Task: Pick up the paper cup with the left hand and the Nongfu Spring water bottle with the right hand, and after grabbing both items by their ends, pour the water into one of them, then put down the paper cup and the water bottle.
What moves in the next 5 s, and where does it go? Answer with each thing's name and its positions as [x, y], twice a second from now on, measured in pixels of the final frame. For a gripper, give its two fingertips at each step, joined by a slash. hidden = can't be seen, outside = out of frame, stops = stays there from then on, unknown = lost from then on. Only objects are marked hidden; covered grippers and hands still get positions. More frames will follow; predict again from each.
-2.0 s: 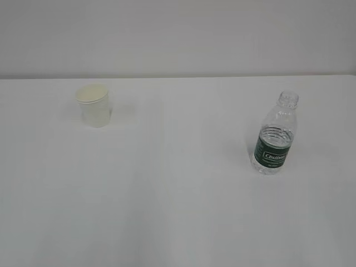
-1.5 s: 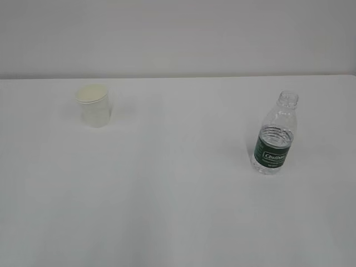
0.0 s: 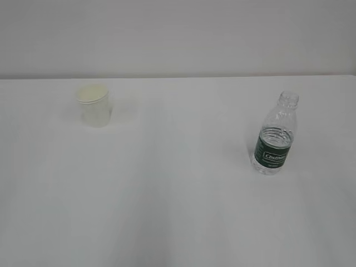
robot's left gripper: outside outside outside outside outside/[13, 75] [18, 78]/[44, 74] [16, 72]/[42, 68] [31, 81]/[56, 78] [36, 86]/[61, 84] [47, 127]/[71, 128] [54, 128]/[77, 131]
robot's right gripper: outside outside outside outside outside outside [347, 107]/outside [319, 115]/[353, 111] [329, 130]/outside [296, 165]/[326, 160] [284, 164]/[316, 158]

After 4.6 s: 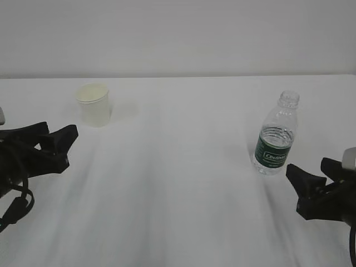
clear water bottle with green label: [276, 135] [276, 135] [276, 135] [276, 135] [276, 135] [275, 134] [275, 133] [275, 133] [277, 131] [278, 128] [283, 127]
robot's left gripper: [48, 128]/[72, 129] [55, 128]/[78, 131] [53, 131]/[76, 133] [63, 129]/[85, 131] [69, 131]/[90, 132] stops
robot's right gripper: [290, 171]/[319, 165] [283, 161]/[318, 155] [278, 150]/[315, 144] [264, 159]/[298, 155] [253, 157]/[285, 153] [250, 148]/[281, 145] [249, 147]/[279, 144] [250, 145]/[279, 142] [256, 144]/[275, 142] [256, 144]/[275, 141] [261, 141]/[280, 138]

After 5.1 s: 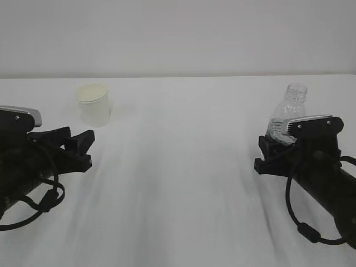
white paper cup: [94, 106] [94, 106] [94, 106] [94, 106] [94, 106] [95, 105] [99, 103] [100, 103] [103, 102] stops
clear water bottle with green label: [285, 127] [296, 126] [296, 127] stops
robot's left gripper: [70, 133]/[89, 135] [65, 132]/[87, 134] [65, 124]/[96, 125] [70, 130]/[98, 130] [83, 124]/[109, 125] [82, 113]/[107, 114] [84, 112]/[108, 113] [91, 108]/[114, 110] [94, 102]/[116, 104] [95, 102]/[115, 103] [96, 103]/[113, 104]
robot's right gripper: [261, 142]/[281, 139] [270, 141]/[291, 136] [267, 144]/[287, 139] stops

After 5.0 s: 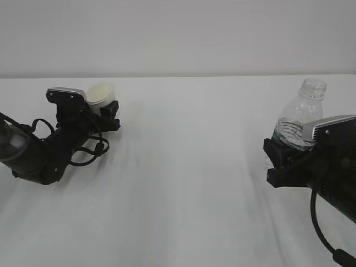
white paper cup: [103, 102] [104, 105] [111, 113] [148, 145] [197, 148] [198, 162] [207, 166] [216, 171] [224, 176] [233, 180] [236, 183]
clear water bottle with green label: [294, 129] [295, 128] [296, 127] [296, 128] [298, 127] [313, 118] [320, 119] [327, 120] [331, 125] [329, 130] [327, 133]
robot's left gripper: [95, 103]/[112, 105] [87, 98]/[105, 100] [109, 110]/[125, 117] [150, 142]/[160, 154] [196, 136]/[207, 152] [196, 153]/[206, 168] [200, 157]/[210, 173] [215, 161]/[225, 179] [221, 166]/[230, 185] [232, 169]/[240, 189] [233, 171]/[241, 191]
robot's right gripper: [266, 144]/[286, 139] [268, 144]/[289, 139] [268, 144]/[289, 139] [268, 144]/[289, 139] [268, 144]/[289, 139] [280, 134]/[302, 128] [290, 133]/[313, 126] [298, 138]/[322, 128] [309, 142]/[332, 129] [310, 147]/[330, 130] [316, 143]/[334, 122]

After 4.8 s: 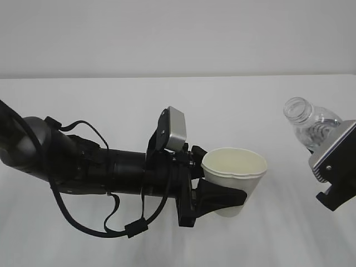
white paper cup: [233, 180] [241, 188] [245, 183] [247, 184] [249, 184] [250, 185] [253, 190] stops
clear water bottle with green label: [327, 133] [328, 132] [328, 129] [326, 130] [324, 132] [322, 134] [321, 134] [321, 134] stops
robot's left gripper: [232, 169]/[240, 189] [240, 177]/[247, 199] [243, 172]/[252, 193] [247, 172]/[256, 193] [247, 172]/[256, 193] [248, 173]/[256, 195] [250, 178]/[258, 200] stops
robot's right gripper: [312, 147]/[330, 127] [317, 142]/[334, 120] [321, 137]/[337, 115] [323, 137]/[337, 114] [324, 137]/[336, 113] [323, 136]/[333, 113] [323, 135]/[332, 111] [324, 134]/[331, 110] [325, 130]/[332, 106] stops

